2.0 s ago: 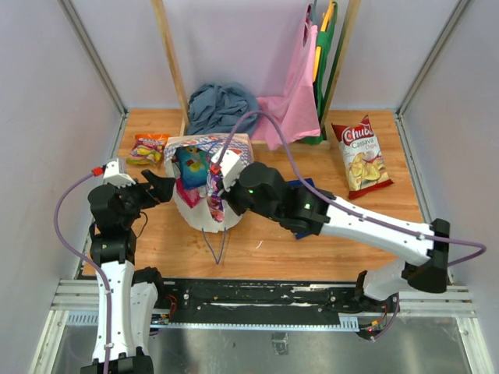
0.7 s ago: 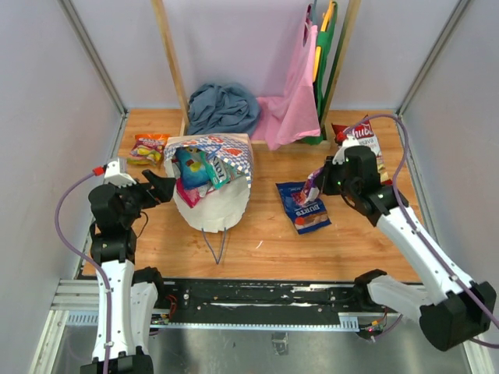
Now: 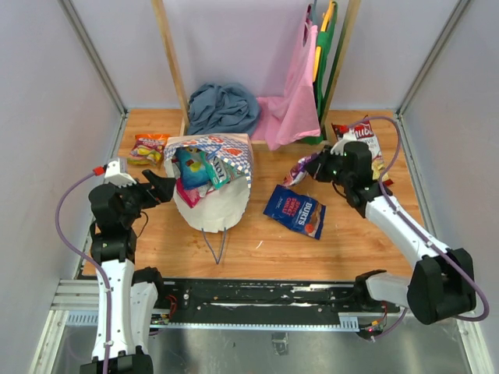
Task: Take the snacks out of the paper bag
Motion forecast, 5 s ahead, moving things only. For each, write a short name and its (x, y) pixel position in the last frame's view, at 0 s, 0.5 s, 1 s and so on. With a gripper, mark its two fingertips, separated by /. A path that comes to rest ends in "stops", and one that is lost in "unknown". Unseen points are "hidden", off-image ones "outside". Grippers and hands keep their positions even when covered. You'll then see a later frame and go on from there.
purple candy packet: (299, 171) (305, 188) (304, 191) (303, 192) (304, 189) (303, 174) (303, 170) stops
robot's left gripper: (153, 184)/(175, 179) (153, 185)/(175, 179) (154, 184)/(176, 179) (154, 184)/(176, 179) (154, 184)/(176, 179) (155, 184)/(176, 179) (155, 184)/(177, 179) (156, 184)/(178, 180) (173, 183)/(193, 191) (208, 204)/(227, 205) (200, 194)/(222, 190)
robot's right gripper: (306, 165)/(306, 165) (312, 200)/(319, 201) (313, 200)/(330, 203) (300, 211)/(304, 211) (294, 198)/(299, 198) (303, 182)/(308, 183) (300, 178)/(309, 178) (290, 225)/(304, 225) (281, 218)/(300, 218) (287, 209)/(308, 209) (294, 221)/(316, 221)

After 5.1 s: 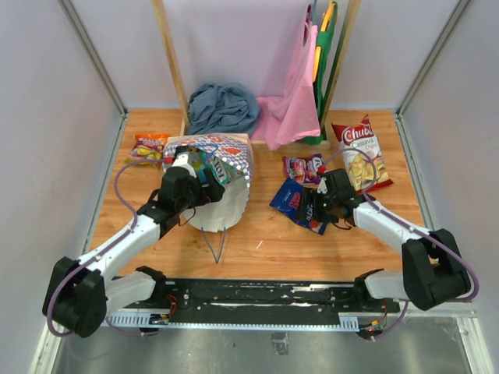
teal candy packet: (221, 170) (219, 166) (219, 166) (217, 165) (205, 164) (169, 175) (135, 176) (124, 161) (129, 165) (135, 175) (128, 175)
robot's left gripper: (201, 193)/(223, 188) (207, 187)/(227, 183) (218, 185)/(232, 181) (226, 175)/(226, 175) (213, 168)/(213, 168) (181, 180)/(181, 180) (147, 174)/(147, 174) (123, 154)/(123, 154) (139, 166)/(139, 166) (142, 175)/(142, 175) (144, 194)/(144, 194)
robot's right gripper: (296, 218)/(317, 219) (298, 202)/(319, 203) (305, 189)/(329, 187) (307, 193)/(332, 191) (308, 195)/(333, 192) (307, 200)/(331, 198) (307, 204)/(331, 201) (307, 208)/(331, 205) (306, 220)/(327, 216) (304, 219)/(325, 215) (301, 221)/(322, 217)

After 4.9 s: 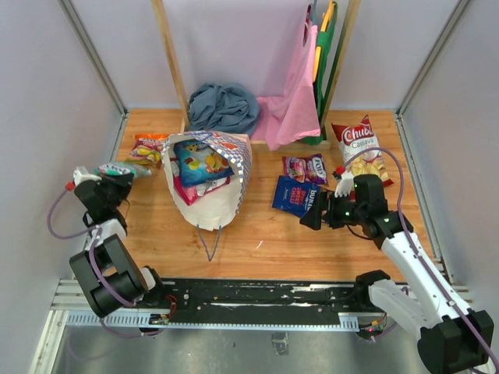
teal candy packet: (122, 170) (145, 188) (145, 189) (144, 189) (146, 179) (148, 178) (149, 177) (150, 176) (150, 174) (150, 163) (147, 164)
orange candy packet: (147, 150) (147, 150) (147, 150) (147, 150) (148, 148) (148, 147) (148, 147) (148, 147) (148, 147) (149, 137) (149, 136)
robot's left gripper: (132, 173)/(132, 173) (143, 207)/(150, 188) (130, 191)/(131, 189) (144, 209)/(145, 208) (138, 193)/(139, 192) (137, 169)/(138, 168) (138, 163)/(148, 151) (136, 204)/(151, 191) (136, 202)/(153, 190) (135, 186)/(152, 175) (138, 161)/(158, 151)
robot's right gripper: (301, 220)/(322, 217) (301, 221)/(322, 218) (300, 223)/(320, 220) (300, 224)/(320, 220) (298, 224)/(318, 222) (297, 223)/(317, 221) (296, 223)/(316, 221) (287, 229)/(306, 225) (283, 230)/(303, 226) (282, 232)/(303, 228) (271, 236)/(293, 220)

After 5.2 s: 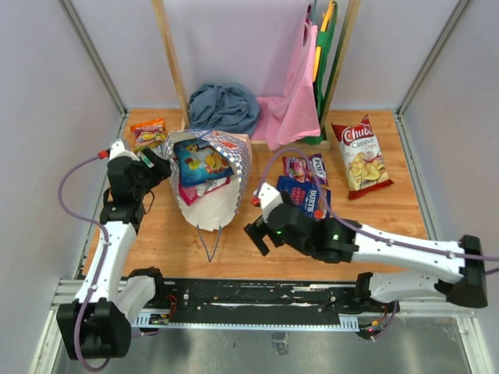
pink snack packet: (201, 187) (201, 187) (201, 187) (201, 187) (201, 187) (199, 183) (196, 178) (197, 181) (200, 189) stops
robot's left gripper: (149, 172)/(168, 161) (160, 178)/(178, 174) (213, 197)/(232, 194) (204, 188)/(222, 172) (202, 184)/(216, 165) (204, 189)/(215, 170) (201, 176)/(210, 165) (198, 153)/(200, 152) (194, 140)/(206, 135) (200, 175)/(215, 164) (204, 181)/(216, 167)
robot's right gripper: (254, 235)/(277, 213) (242, 236)/(263, 212) (255, 229)/(281, 211) (263, 231)/(289, 214) (270, 233)/(296, 216) (274, 234)/(299, 218) (275, 235)/(301, 219) (276, 236)/(301, 220) stops

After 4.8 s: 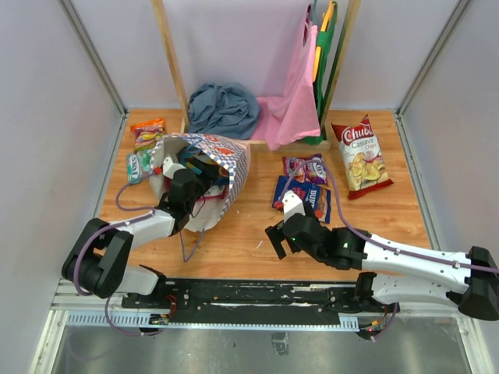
checkered paper bag: (200, 179) (200, 179) (199, 180) (199, 179) (199, 177) (199, 177) (198, 189) (199, 186) (197, 193) (194, 196) (193, 192)
light blue snack bag: (203, 166) (203, 166) (203, 167) (203, 166) (203, 165) (203, 163) hidden (192, 156) (189, 191) (189, 201) (191, 198)
pink snack packet: (199, 189) (199, 189) (197, 189) (196, 188) (196, 187) (195, 188) (193, 205) (190, 199) (187, 216) (186, 222) (190, 217)
robot's left gripper: (204, 179)/(217, 165) (202, 183)/(212, 168) (201, 192)/(210, 179) (203, 183)/(211, 172) (203, 183)/(211, 173) (206, 172)/(206, 172) (187, 159)/(187, 159) (191, 141)/(191, 141) (190, 186)/(190, 186) (181, 202)/(181, 202) (176, 195)/(176, 195)
robot's right gripper: (274, 239)/(299, 222) (274, 240)/(299, 223) (274, 240)/(299, 223) (274, 241)/(299, 223) (275, 241)/(299, 224) (275, 241)/(299, 223) (274, 240)/(298, 223) (271, 243)/(294, 225) (217, 232)/(240, 214) (197, 231)/(219, 213) (205, 195)/(227, 181)

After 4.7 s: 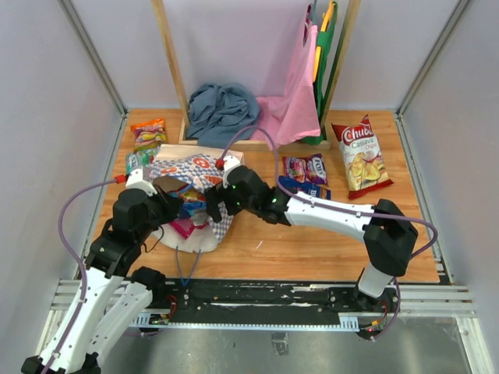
checkered paper bag: (193, 196) (193, 188) stops
light blue snack bag: (190, 201) (191, 195) (194, 194) (216, 202) (265, 230) (323, 248) (359, 230) (360, 228) (356, 228) (363, 228) (363, 228)
pink snack packet: (188, 222) (192, 212) (192, 209) (189, 210) (185, 208) stops
robot's left gripper: (181, 199)/(181, 199) (178, 188)/(178, 188) (181, 187)/(181, 187) (208, 200)/(208, 200) (254, 212)/(254, 212) (323, 237)/(324, 237) (362, 217)/(362, 217) (353, 222)/(353, 223) (331, 225)/(333, 226) (340, 224)/(352, 232) (300, 199)/(320, 214)
robot's right gripper: (208, 210)/(230, 196) (204, 189)/(225, 174) (213, 185)/(232, 169) (261, 198)/(280, 181) (298, 187)/(322, 182) (352, 171)/(379, 182) (392, 157)/(413, 178) (393, 161)/(415, 181) (389, 163)/(409, 183) stops

